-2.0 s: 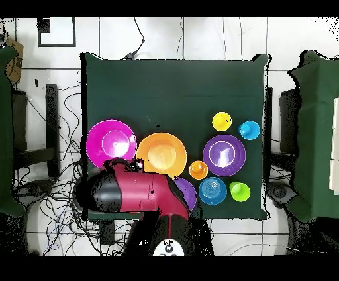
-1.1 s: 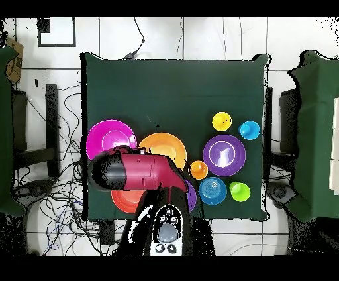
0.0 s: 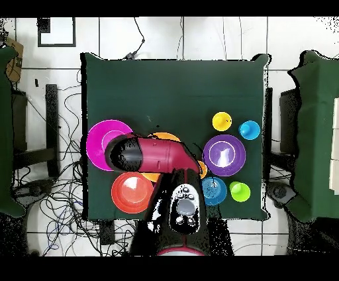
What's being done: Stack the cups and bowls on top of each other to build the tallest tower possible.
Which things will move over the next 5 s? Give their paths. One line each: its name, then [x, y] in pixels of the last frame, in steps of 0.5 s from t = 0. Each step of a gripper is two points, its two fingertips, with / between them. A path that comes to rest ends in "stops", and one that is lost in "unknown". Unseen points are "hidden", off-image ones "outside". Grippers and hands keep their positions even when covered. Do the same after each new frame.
gripper: [140, 138]/[151, 138] [157, 124]/[168, 126] [155, 125]/[166, 127] [147, 125]/[157, 130] [153, 125]/[161, 134] [165, 128]/[172, 137] [164, 132]/[169, 142] [156, 134]/[161, 143] [148, 132]/[154, 141] [146, 126]/[152, 136] [149, 121]/[155, 130]

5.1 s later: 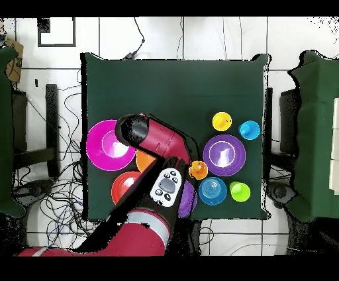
large orange bowl: [162, 157] [162, 157] [162, 157] [161, 157] [160, 155] [161, 154] [164, 152] [165, 151] [169, 148] [172, 142] [174, 134]
gripper: [151, 122]/[156, 131] [151, 124]/[156, 133] [152, 125]/[157, 133] [156, 122]/[161, 131] [158, 122]/[162, 131] [159, 126]/[160, 128] [160, 127]/[160, 128] [161, 127]/[161, 128] [165, 122]/[166, 123] [168, 115]/[168, 116] [167, 108]/[168, 109]

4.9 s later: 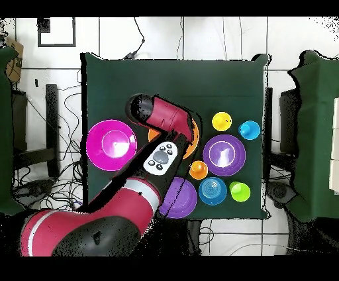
large orange bowl: [174, 136] [174, 127] [172, 120] [170, 115] stops
gripper: [168, 110]/[168, 111] [165, 102]/[166, 102] [163, 95]/[163, 95] [160, 91]/[160, 91] [159, 91]/[159, 91] [158, 90]/[161, 95] [158, 87]/[163, 96] [157, 90]/[162, 99] [155, 105]/[160, 115] [157, 121]/[161, 131] [158, 139]/[163, 149]

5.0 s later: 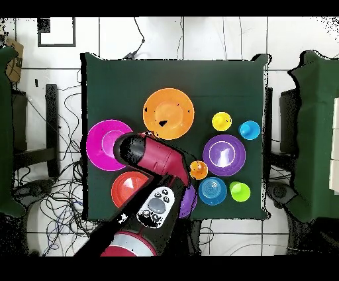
purple bowl: [176, 198] [176, 198] [176, 198] [176, 198] [176, 198] [176, 198] [177, 199] [177, 202] [181, 203] stops
gripper: [158, 142]/[163, 151] [162, 159]/[167, 168] [177, 165]/[182, 174] [182, 167]/[188, 176] [179, 166]/[185, 174] [179, 171]/[185, 178] [182, 176]/[188, 183] [182, 178]/[189, 184] [182, 179]/[189, 186] [176, 182]/[183, 189] [175, 180]/[182, 187]

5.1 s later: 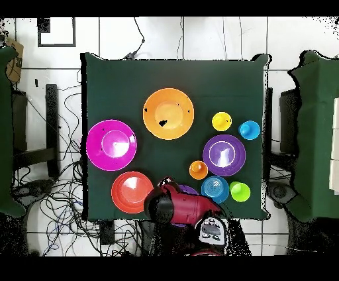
gripper: [175, 179]/[182, 187] [178, 167]/[185, 174] [180, 159]/[187, 167] [182, 159]/[189, 167] [186, 155]/[192, 163] [184, 151]/[191, 158] [183, 151]/[190, 159] [188, 148]/[194, 156] [191, 149]/[198, 158] [189, 151]/[196, 159] [190, 146]/[197, 153]

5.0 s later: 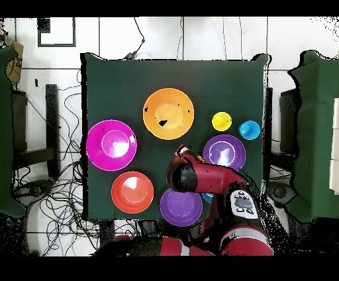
orange cup: [198, 164] [197, 165] [199, 177] [196, 180] [195, 181] [195, 181] [195, 180] [194, 176] stops
gripper: [189, 147]/[196, 154] [188, 157]/[195, 164] [185, 170]/[192, 177] [185, 176]/[192, 183] [185, 178]/[192, 185] [186, 177]/[193, 183] [186, 170]/[194, 177] [183, 166]/[191, 173] [181, 166]/[189, 172] stops

